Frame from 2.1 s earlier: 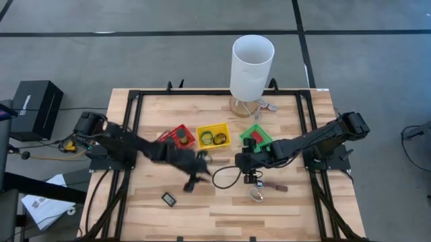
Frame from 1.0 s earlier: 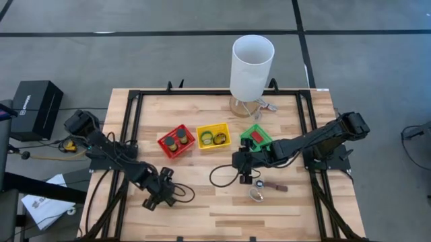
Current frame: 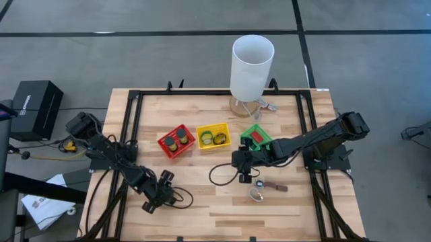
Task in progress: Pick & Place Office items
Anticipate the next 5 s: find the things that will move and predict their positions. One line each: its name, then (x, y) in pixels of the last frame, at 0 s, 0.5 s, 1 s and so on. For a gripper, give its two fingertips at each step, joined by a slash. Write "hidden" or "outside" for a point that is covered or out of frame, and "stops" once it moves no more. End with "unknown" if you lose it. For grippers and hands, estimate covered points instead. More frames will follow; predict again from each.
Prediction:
small black rectangular box: hidden (203, 176) (204, 177) (205, 178) (205, 179) (204, 181) (202, 184) (203, 186) (218, 174) hidden hidden
robot's left gripper: (170, 193)/(166, 200) (193, 183)/(192, 190) (206, 177)/(205, 183) (207, 177)/(205, 183) (206, 178)/(205, 184) (206, 178)/(205, 185) (206, 179)/(205, 186) (209, 177)/(207, 185) (212, 167)/(211, 175) (212, 161)/(211, 169) (212, 162)/(212, 169)
robot's right gripper: (232, 165)/(233, 157) (226, 173)/(223, 165) (215, 185)/(212, 180) (214, 181)/(212, 176) (210, 181)/(208, 176) (208, 182)/(205, 177) (208, 182)/(205, 180) (209, 185)/(207, 182) (218, 176)/(216, 174) (262, 146)/(262, 142) (263, 140)/(263, 137)

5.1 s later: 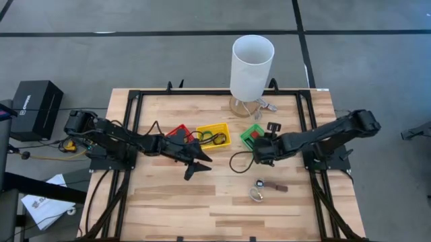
silver metal watch: (256, 194) (256, 194) (256, 194) (256, 194) (256, 196) hidden hidden (208, 137) stops
robot's left gripper: (212, 162)/(212, 169) (212, 161)/(212, 169) (213, 161)/(212, 169) (212, 165)/(211, 173) (213, 165)/(212, 173) (213, 165)/(212, 173) (213, 165)/(212, 173) (198, 154)/(196, 162) (189, 138)/(190, 145) stops
robot's right gripper: (262, 140)/(263, 137) (259, 147)/(260, 140) (251, 180)/(251, 172) (255, 193)/(255, 186) (257, 195)/(257, 188) (252, 187)/(252, 186) (235, 149)/(235, 149) (210, 127)/(210, 126) (209, 127)/(209, 124) (221, 135)/(221, 128) (242, 154)/(244, 147)

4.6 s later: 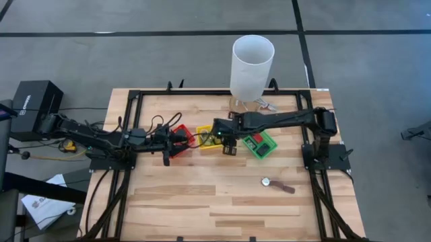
watch with brown strap: (277, 185) (277, 185) hidden hidden (278, 184) (277, 183) hidden hidden (214, 138) stops
robot's right gripper: (226, 138)/(227, 131) (248, 159)/(249, 153) (274, 186)/(275, 179) (276, 190)/(278, 180) (275, 186)/(278, 176) (273, 179)/(274, 177) (248, 164)/(248, 163) (215, 129)/(215, 129) (210, 131)/(210, 129) (213, 133)/(214, 128) (227, 136)/(228, 131)

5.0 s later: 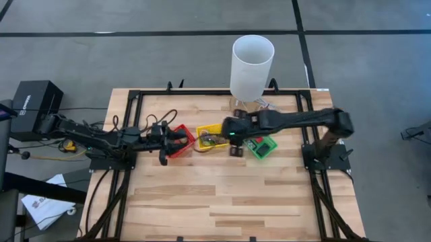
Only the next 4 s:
robot's left gripper: (187, 136)/(188, 144) (181, 137)/(181, 142) (173, 136)/(173, 138) (162, 140)/(162, 141) stops
robot's right gripper: (227, 136)/(228, 131) (257, 145)/(257, 142) (271, 140)/(271, 138) (280, 141)/(280, 140) (274, 148)/(274, 147) stops

